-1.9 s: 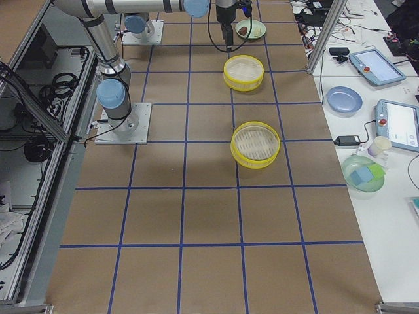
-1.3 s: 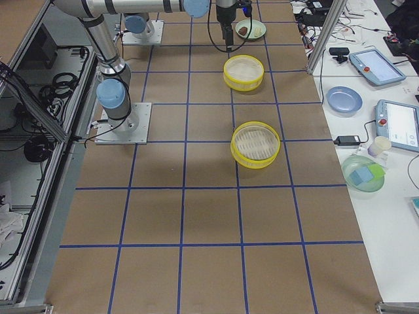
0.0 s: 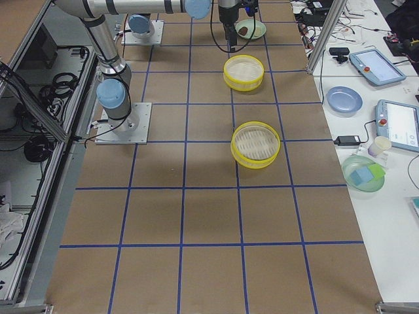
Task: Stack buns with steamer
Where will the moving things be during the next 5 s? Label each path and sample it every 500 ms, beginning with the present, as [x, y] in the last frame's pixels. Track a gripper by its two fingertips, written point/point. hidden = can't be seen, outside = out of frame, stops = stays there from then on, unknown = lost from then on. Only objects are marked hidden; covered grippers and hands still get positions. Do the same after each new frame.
yellow steamer tray: [255, 145] [255, 145] [255, 145] [255, 145] [255, 145] [255, 145] [257, 135] [258, 125] [256, 104] [253, 82] [250, 60]
white bun: [257, 31] [257, 31] [257, 31] [257, 32] [256, 40] [255, 49] [252, 56] [250, 63] hidden hidden hidden
robot's left gripper: [254, 6]/[256, 14] [257, 22]/[258, 29] [256, 30]/[257, 35] [259, 27]/[259, 29] [262, 30]/[263, 31] [255, 49]/[256, 50] [243, 56]/[248, 60] [248, 39]/[253, 44] [250, 17]/[252, 24] [244, 20]/[244, 26] [243, 26]/[242, 32]
robot's right gripper: [229, 41]/[233, 53] [252, 70]/[257, 83] [270, 123]/[276, 138] [268, 147]/[274, 163] [258, 154]/[263, 170] [257, 160]/[259, 168] [260, 161]/[261, 162] [264, 144]/[264, 145] [262, 112]/[262, 114] [256, 84]/[256, 85] [247, 70]/[247, 71]

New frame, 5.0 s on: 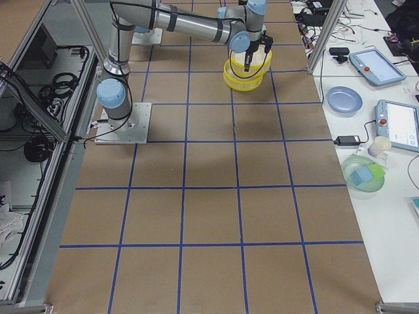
robot's left gripper: [243, 26]/[242, 32] [245, 28]/[244, 31] [250, 22]/[250, 23] [252, 16]/[253, 17] [255, 15]/[255, 15] [256, 23]/[257, 23] [251, 41]/[252, 41] [246, 45]/[252, 45] [246, 35]/[254, 37] [246, 5]/[249, 12] outside
robot's right gripper: [247, 70]/[247, 71] [244, 72]/[243, 72] [242, 74]/[242, 74] [241, 75]/[241, 76] [241, 76]/[240, 78] [248, 58]/[248, 68] [240, 41]/[247, 53] [235, 40]/[244, 51] [235, 39]/[243, 51] [231, 37]/[235, 49] [230, 36]/[233, 48]

